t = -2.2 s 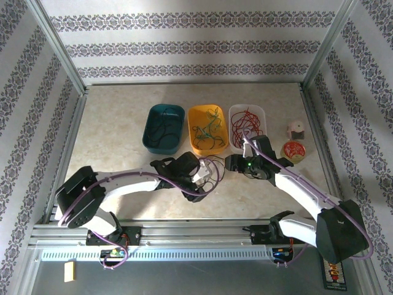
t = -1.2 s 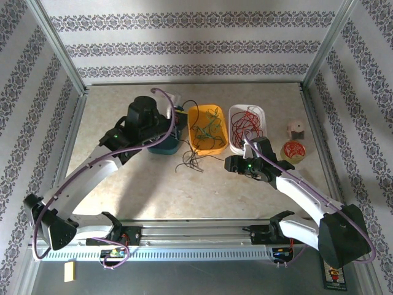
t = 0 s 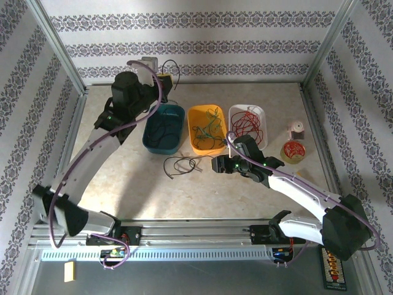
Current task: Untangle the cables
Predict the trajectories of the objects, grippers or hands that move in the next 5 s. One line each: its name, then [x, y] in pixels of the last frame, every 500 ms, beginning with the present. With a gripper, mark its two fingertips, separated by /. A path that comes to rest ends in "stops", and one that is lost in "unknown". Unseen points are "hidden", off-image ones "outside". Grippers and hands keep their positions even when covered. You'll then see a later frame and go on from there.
black cable: [170, 82] [166, 98] [165, 115] [165, 118] [165, 122] stops
black cable: [180, 167] [180, 167] [180, 167] [180, 167] [180, 167] [180, 167] [180, 167] [180, 162] [178, 147] [172, 133] [167, 130]
robot's left gripper: [169, 76]/[170, 76] [164, 93]/[164, 93] [167, 111]/[168, 111] [167, 121]/[167, 121] [165, 106]/[181, 103] [163, 146]/[181, 148] [163, 170]/[173, 172] [169, 168]/[169, 168] [172, 136]/[172, 136] [149, 110]/[150, 110] [151, 116]/[155, 115]

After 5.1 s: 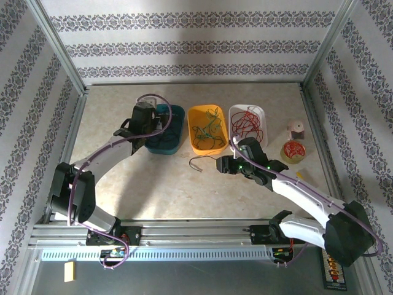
black cable: [223, 166] [223, 166] [222, 165] [216, 157] [209, 150] [195, 143] [179, 136] [163, 129] stops
robot's left gripper: [149, 118]/[163, 118] [176, 131]/[195, 141] [165, 130]/[186, 136] [165, 131]/[185, 136] [160, 129]/[182, 134] [110, 141]/[133, 132] [105, 143]/[128, 133] [106, 144]/[129, 133] [106, 144]/[129, 133] [108, 143]/[131, 134] [103, 141]/[126, 131]
robot's right gripper: [218, 162]/[228, 161] [224, 163]/[236, 164] [215, 163]/[228, 160] [220, 160]/[222, 159] [210, 142]/[210, 142] [165, 101]/[165, 101] [152, 78]/[152, 78] [161, 112]/[161, 112] [176, 121]/[176, 121] [162, 114]/[177, 111] [229, 114]/[252, 117]

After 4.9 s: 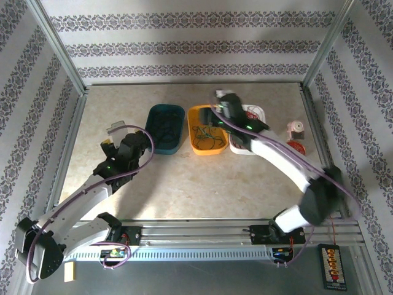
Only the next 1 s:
robot's left gripper: [110, 140]/[134, 132] [97, 146]/[118, 139] [111, 137]/[132, 135]
robot's right gripper: [203, 111]/[221, 110] [261, 146]/[284, 149] [259, 136]/[280, 138]

